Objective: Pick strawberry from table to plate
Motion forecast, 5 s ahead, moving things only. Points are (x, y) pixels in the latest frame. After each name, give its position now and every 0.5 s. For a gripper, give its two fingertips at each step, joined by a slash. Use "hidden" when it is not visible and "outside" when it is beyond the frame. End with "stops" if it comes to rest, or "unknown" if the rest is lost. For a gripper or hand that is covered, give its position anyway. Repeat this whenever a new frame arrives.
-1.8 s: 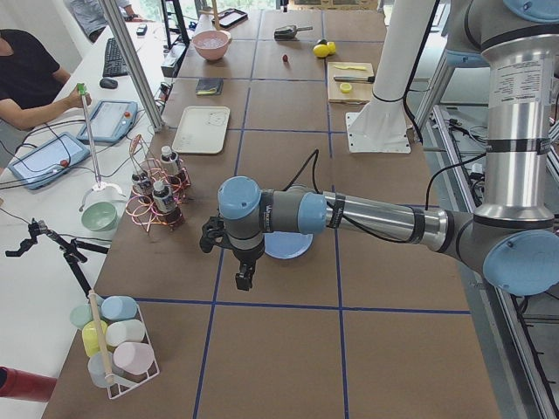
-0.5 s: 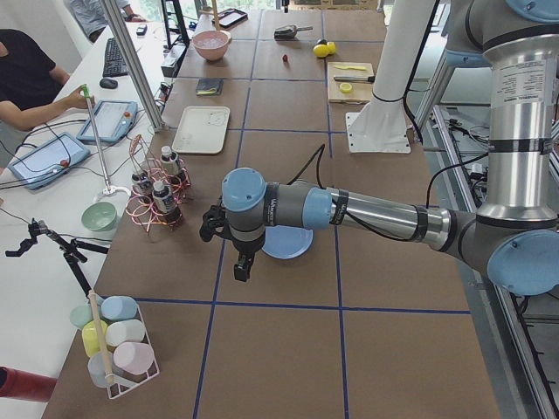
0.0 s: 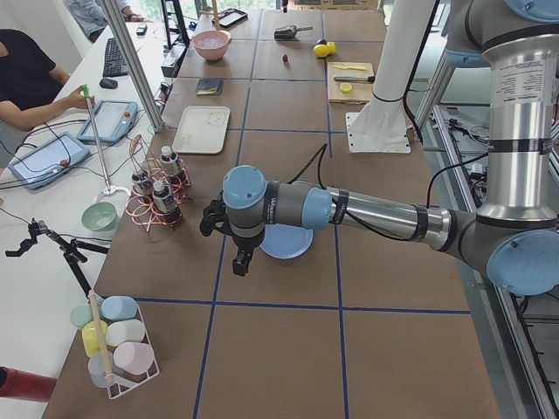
blue plate: (286, 239) (286, 239) (286, 238) (286, 234) (286, 231) (283, 220) (278, 194) (281, 151) (283, 123) stops
robot's left gripper: (244, 270)/(256, 241) (251, 265)/(264, 240) (261, 268)/(271, 244) (268, 272)/(278, 249) (274, 267)/(281, 252) (277, 256)/(278, 254) (267, 212)/(268, 211) (274, 162)/(274, 160) (286, 140)/(286, 139) stops

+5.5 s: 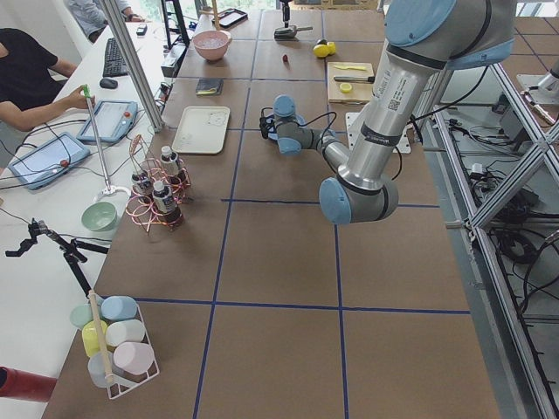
red strawberry: (285, 58) (285, 58) (285, 58) (285, 58) (285, 58) (284, 62) (282, 90) (283, 104) (283, 117) (284, 127) (284, 127)
robot's left gripper: (287, 144)/(286, 137) (287, 143)/(286, 136) (286, 143)/(286, 135) (286, 143)/(286, 135) (287, 143)/(285, 135) (281, 140)/(280, 131) (267, 155)/(268, 145) (257, 192)/(261, 181) (256, 202)/(260, 190) stops
robot's right gripper: (287, 31)/(285, 25) (287, 46)/(286, 38) (285, 63)/(285, 55) (284, 65)/(284, 57) (285, 65)/(285, 60) (283, 64)/(283, 62) (282, 92)/(282, 89) (279, 126)/(281, 122) (282, 133)/(284, 129) stops

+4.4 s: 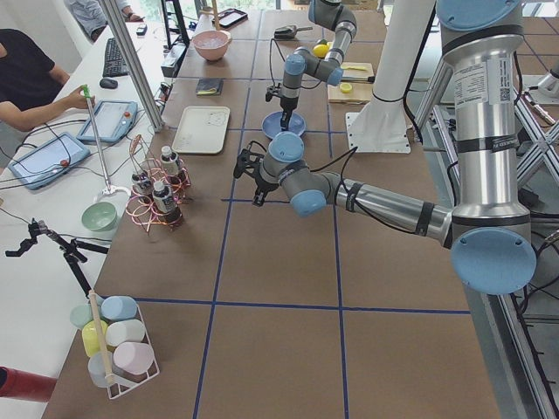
robot's left gripper: (255, 203)/(260, 190) (255, 203)/(260, 190) (254, 203)/(259, 190) (256, 209)/(261, 196) (252, 240)/(260, 227) (232, 274)/(241, 259) (238, 292)/(250, 267) (253, 301)/(265, 271) (258, 297)/(267, 266) (258, 305)/(267, 275) (262, 306)/(271, 275)
robot's right gripper: (283, 133)/(285, 129) (282, 133)/(284, 129) (280, 133)/(284, 124) (282, 109)/(286, 100) (281, 68)/(283, 59) (280, 33)/(279, 25) (288, 18)/(286, 12) (289, 20)/(286, 13) (291, 18)/(289, 12) stops

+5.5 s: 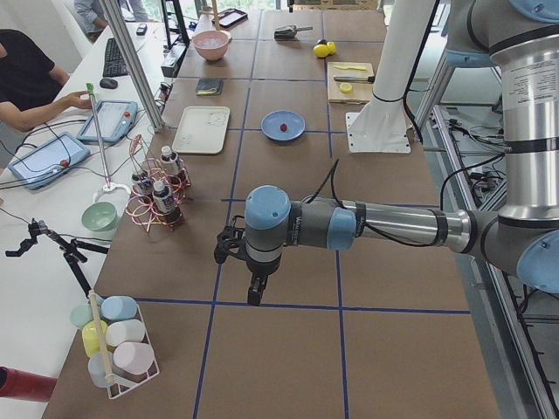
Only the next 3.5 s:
robot's left gripper: (256, 301)/(266, 270) (269, 309)/(275, 278) (274, 310)/(279, 278) stops

